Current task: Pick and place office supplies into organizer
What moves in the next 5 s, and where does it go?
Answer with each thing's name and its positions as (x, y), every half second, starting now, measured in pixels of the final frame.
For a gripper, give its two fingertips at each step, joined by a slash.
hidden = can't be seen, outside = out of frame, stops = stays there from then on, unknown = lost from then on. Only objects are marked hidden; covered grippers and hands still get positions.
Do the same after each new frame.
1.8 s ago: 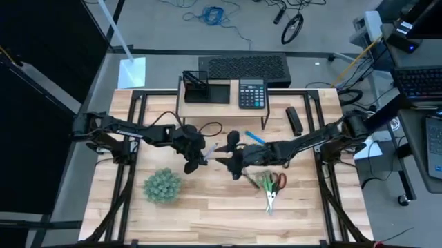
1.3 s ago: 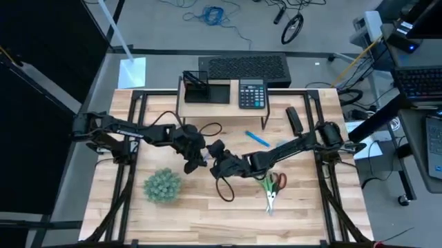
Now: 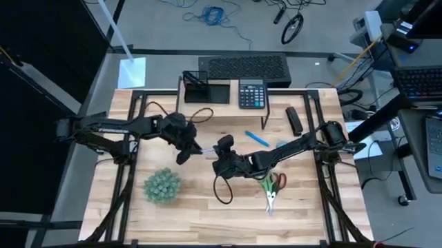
light purple pen: (209, 149) (209, 138) (208, 127) (205, 115) (200, 115) (200, 116) (202, 117) (198, 100) (193, 76) (194, 81) (194, 81)
left gripper: (202, 149)/(202, 153) (201, 134)/(202, 139) (200, 120)/(201, 127) (197, 108)/(202, 118) (200, 105)/(202, 115) (200, 107)/(201, 113) (201, 109)/(201, 113) (195, 96)/(195, 101) (190, 70)/(191, 74) (193, 77)/(193, 81) (194, 79)/(194, 83)
right gripper: (213, 146)/(215, 151) (214, 138)/(214, 142) (213, 129)/(211, 132) (209, 117)/(207, 121) (206, 117)/(203, 121) (205, 117)/(202, 122) (206, 116)/(202, 123) (228, 111)/(221, 123) (234, 128)/(228, 139) (238, 147)/(233, 157) (237, 148)/(232, 158)

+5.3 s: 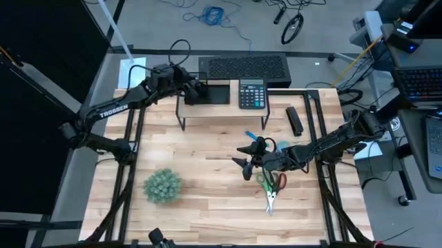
left gripper: (195, 80)/(194, 84) (193, 72)/(195, 83) (201, 76)/(203, 85) (204, 80)/(205, 88) (200, 77)/(200, 86) (196, 74)/(196, 84) (191, 93)/(194, 101) (189, 107)/(191, 114) stops
right gripper: (236, 149)/(231, 158) (236, 149)/(231, 158) (236, 149)/(231, 158) (236, 149)/(231, 158) (236, 149)/(231, 158) (236, 149)/(231, 158) (238, 147)/(234, 157) (248, 136)/(245, 148) (252, 136)/(250, 146) (254, 138)/(252, 146) (254, 141)/(252, 145)

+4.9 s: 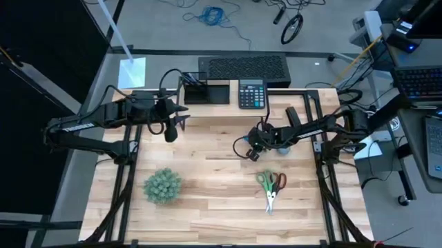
blue marker: (256, 143) (251, 146) (233, 145) (220, 138) (212, 128) (211, 121) (211, 116) (209, 113) (209, 113) (208, 112) (208, 109)
left gripper: (189, 109)/(191, 116) (189, 109)/(191, 116) (189, 109)/(191, 116) (189, 109)/(191, 116) (190, 108)/(191, 115) (190, 106)/(192, 113) (193, 108)/(195, 115) (198, 105)/(199, 115) (204, 100)/(203, 114) (206, 99)/(205, 112) (204, 99)/(204, 107)
right gripper: (255, 140)/(253, 145) (250, 143)/(248, 147) (233, 143)/(231, 147) (219, 135)/(217, 139) (211, 124)/(209, 129) (211, 118)/(208, 122) (210, 113)/(208, 117) (209, 109)/(207, 114) (208, 109)/(205, 114) (208, 109)/(206, 115) (210, 106)/(209, 116)

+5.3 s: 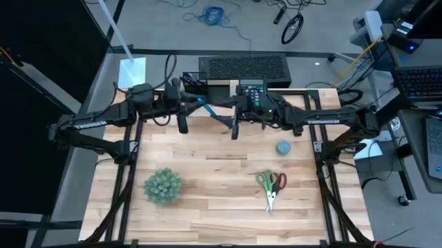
blue marker: (207, 107) (188, 75) (186, 74) (191, 78) (191, 83) (191, 83) hidden hidden hidden hidden hidden
left gripper: (204, 99)/(203, 104) (183, 65)/(185, 71) (181, 63)/(184, 69) (187, 68)/(189, 73) (191, 75)/(191, 82) (192, 75)/(192, 85) (198, 78)/(198, 88) (203, 82)/(203, 92) (209, 85)/(209, 95) (206, 82)/(206, 93) (199, 78)/(200, 90)
right gripper: (211, 104)/(210, 116) (240, 99)/(234, 109) (242, 107)/(236, 116) (242, 112)/(237, 121) stops

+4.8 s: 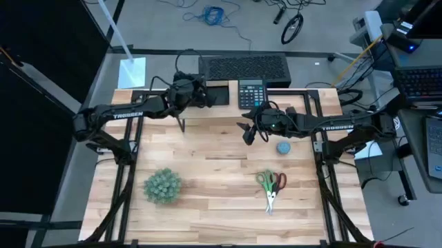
left gripper: (204, 81)/(204, 92) (194, 74)/(195, 86) (189, 80)/(190, 89) (188, 109)/(189, 112) (189, 130)/(189, 133) (190, 136)/(190, 138) stops
right gripper: (241, 114)/(236, 123) (242, 114)/(237, 123) (243, 123)/(239, 132) (247, 151)/(245, 160) (251, 165)/(253, 177) (255, 169)/(263, 180) (258, 172)/(267, 180) (260, 174)/(268, 179) stops

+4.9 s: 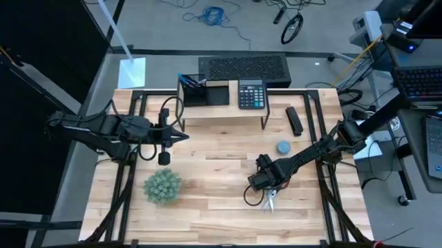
green-handled scissors: (267, 189) (266, 187) (248, 175) (235, 137) (223, 99) (211, 61) (202, 61) (198, 72) (198, 72) (197, 72) (193, 73)
left gripper: (190, 136)/(190, 138) (190, 136)/(190, 138) (188, 133)/(188, 135) (184, 128)/(184, 130) (181, 122)/(181, 124) (178, 117)/(178, 119) stops
right gripper: (263, 176)/(269, 179) (261, 175)/(267, 178) (242, 163)/(248, 165) (232, 126)/(235, 130) (221, 90)/(221, 94) (210, 54)/(208, 59) (202, 53)/(200, 58) (199, 65)/(197, 70) (198, 65)/(196, 70) (202, 63)/(198, 73) (204, 65)/(200, 78)

